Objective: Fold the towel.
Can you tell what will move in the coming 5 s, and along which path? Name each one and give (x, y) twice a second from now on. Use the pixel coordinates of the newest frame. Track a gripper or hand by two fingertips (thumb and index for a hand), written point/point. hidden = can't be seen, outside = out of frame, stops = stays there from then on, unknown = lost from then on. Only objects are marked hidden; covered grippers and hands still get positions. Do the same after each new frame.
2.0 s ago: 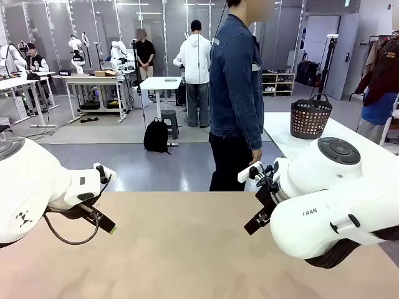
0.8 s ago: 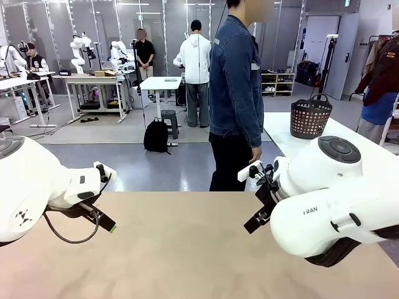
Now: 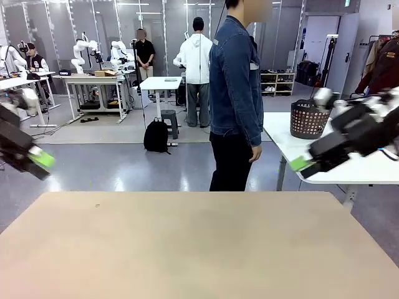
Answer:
black perforated basket: (310, 119) (310, 119) (310, 119) (310, 119) (307, 118) (296, 119) (265, 133) (275, 154) (286, 175) (297, 189) (304, 197)
pink towel: (309, 120) (309, 120) (309, 120) (309, 120) (307, 118) (297, 119) (265, 132) (275, 153) (285, 174) (296, 186) (303, 194)
hand on the left: (258, 156)/(251, 162) (258, 156)/(251, 162) (258, 156)/(251, 162) (269, 142)/(265, 148) (289, 118)/(291, 126) (284, 114)/(288, 124) (238, 121)/(245, 132) (244, 129)/(248, 142) (251, 138)/(252, 153) (263, 149)/(263, 163) (258, 156)/(259, 170)
hand on the right: outside outside outside outside outside (254, 132)/(251, 137) (259, 112)/(264, 114) (281, 131)/(287, 131) (304, 149)/(310, 148) (318, 163)/(325, 160) (318, 164)/(327, 163)
robot's left gripper: (56, 170)/(52, 180) outside outside outside outside stops
robot's right gripper: (298, 178)/(288, 170) (374, 188)/(380, 168) outside outside outside stops

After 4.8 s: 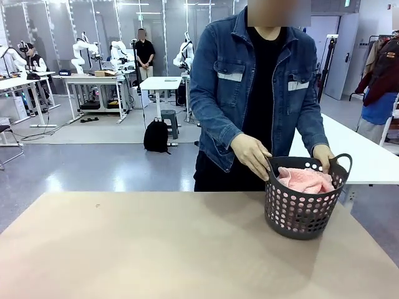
pink towel: (303, 194) (303, 194) (303, 194) (302, 192) (265, 185) (228, 177) (182, 214) (163, 240) (165, 234) (170, 222) (177, 212)
hand on the left: (271, 156)/(270, 169) (239, 158)/(242, 170) (224, 158)/(226, 167) (205, 161)/(208, 169) (192, 149)/(194, 159) (180, 136)/(180, 148) (141, 175)/(136, 178) (142, 198)/(130, 199) (166, 189)/(155, 193) (170, 158)/(167, 167) (174, 129)/(176, 141)
hand on the right: (326, 171)/(334, 168) (305, 154)/(317, 155) (280, 164)/(312, 166) (299, 176)/(318, 186) (262, 154)/(274, 163) (224, 133)/(230, 139) (198, 167)/(201, 182) (202, 209)/(209, 224) (220, 190)/(224, 200) (230, 173)/(233, 179) (232, 165)/(236, 172)

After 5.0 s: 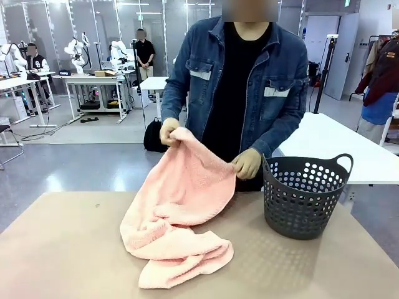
pink towel: (177, 212) (184, 207) (184, 203) (184, 198) (184, 194) (183, 191) (183, 188) (183, 186) (183, 185) stops
hand on the left: (174, 129)/(176, 141) (190, 118)/(188, 126) (149, 132)/(149, 139) (115, 143)/(117, 148) (108, 140)/(112, 146) (101, 137)/(106, 144) (98, 134)/(104, 141) (98, 131)/(103, 138) (97, 129)/(101, 136) (95, 128)/(98, 135) (94, 127)/(97, 134)
hand on the right: (232, 165)/(236, 172) (231, 173)/(240, 186) (234, 162)/(240, 170) (237, 152)/(241, 156) (244, 143)/(245, 148) (251, 135)/(249, 141) (255, 132)/(252, 138) (257, 131)/(255, 137) (258, 129)/(256, 135) (258, 128)/(256, 133) (259, 127)/(258, 133)
robot's left gripper: outside outside outside outside outside outside outside outside outside (6, 123)/(24, 94) (67, 102)/(81, 75)
robot's right gripper: outside outside outside outside outside outside outside (382, 88)/(395, 118) (382, 88)/(396, 119) (333, 86)/(348, 116) (284, 87)/(295, 115)

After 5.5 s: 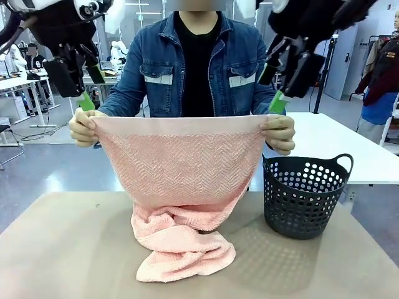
pink towel: (182, 182) (182, 182) (182, 181) (182, 180) (182, 180) (182, 179) (182, 181) (182, 181) (183, 181) (181, 181) (181, 169)
hand on the left: (94, 126)/(97, 133) (94, 126)/(97, 133) (94, 126)/(97, 132) (93, 124)/(96, 131) (93, 122)/(96, 129) (93, 121)/(96, 128) (95, 121)/(101, 129) (105, 148)/(115, 156) (137, 192)/(138, 200) (145, 206)/(147, 214) outside
hand on the right: (261, 126)/(262, 133) (261, 125)/(261, 131) (260, 124)/(261, 130) (260, 122)/(262, 128) (261, 119)/(262, 126) (261, 119)/(262, 125) (260, 120)/(259, 126) (249, 151)/(240, 158) (226, 191)/(224, 205) (214, 206)/(207, 215) outside
robot's left gripper: (91, 109)/(102, 84) (98, 115)/(107, 92) (107, 127)/(115, 104) (115, 138)/(123, 117) (123, 138)/(124, 135) (122, 138)/(124, 132) (122, 138)/(122, 138) stops
robot's right gripper: (262, 87)/(272, 112) (239, 95)/(245, 117) (235, 107)/(242, 127) (235, 119)/(241, 138) (235, 131)/(239, 145) (236, 137)/(237, 141) (236, 139)/(236, 140) stops

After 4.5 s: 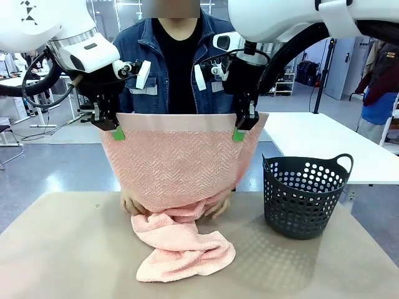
pink towel: (181, 181) (181, 169) (180, 131) (185, 154) (184, 167) (181, 179) (181, 181) (181, 181) (182, 177) (183, 171) (181, 172)
hand on the left: (145, 206)/(147, 214) outside outside outside outside outside outside outside outside (129, 116)/(127, 123) outside

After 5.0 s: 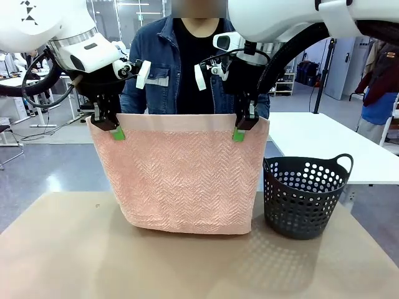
pink towel: (181, 172) (180, 174) (181, 174) (181, 174) (181, 174) (181, 172) (182, 168) (180, 168) (177, 168) (174, 168) (174, 169)
hand on the left: outside (93, 116)/(89, 127) (96, 118)/(102, 128) (98, 118)/(103, 126) (99, 117)/(105, 124) (100, 114)/(105, 121) (100, 109)/(105, 115) (97, 107)/(102, 113) (93, 105)/(98, 111) (89, 103)/(94, 109) (98, 127)/(105, 134)
hand on the right: outside (269, 123)/(270, 133) (262, 116)/(256, 126) (261, 116)/(254, 125) (260, 116)/(252, 123) (260, 113)/(253, 120) (261, 108)/(257, 114) (260, 106)/(257, 112) (259, 105)/(256, 111) (258, 104)/(254, 110) (254, 122)/(248, 129)
robot's left gripper: (122, 139)/(122, 138) (122, 139)/(122, 138) (122, 139)/(122, 138) (121, 140)/(123, 136) (116, 142)/(124, 121) (111, 120)/(118, 98) (115, 119)/(122, 95) (125, 123)/(132, 101) (125, 126)/(129, 116) (126, 126)/(128, 120) (125, 126)/(126, 125)
robot's right gripper: (236, 140)/(237, 141) (236, 140)/(237, 141) (236, 140)/(236, 141) (236, 139)/(237, 142) (235, 126)/(240, 143) (238, 102)/(242, 121) (235, 98)/(240, 120) (231, 106)/(236, 126) (232, 119)/(234, 129) (231, 125)/(232, 127) (231, 128)/(231, 129)

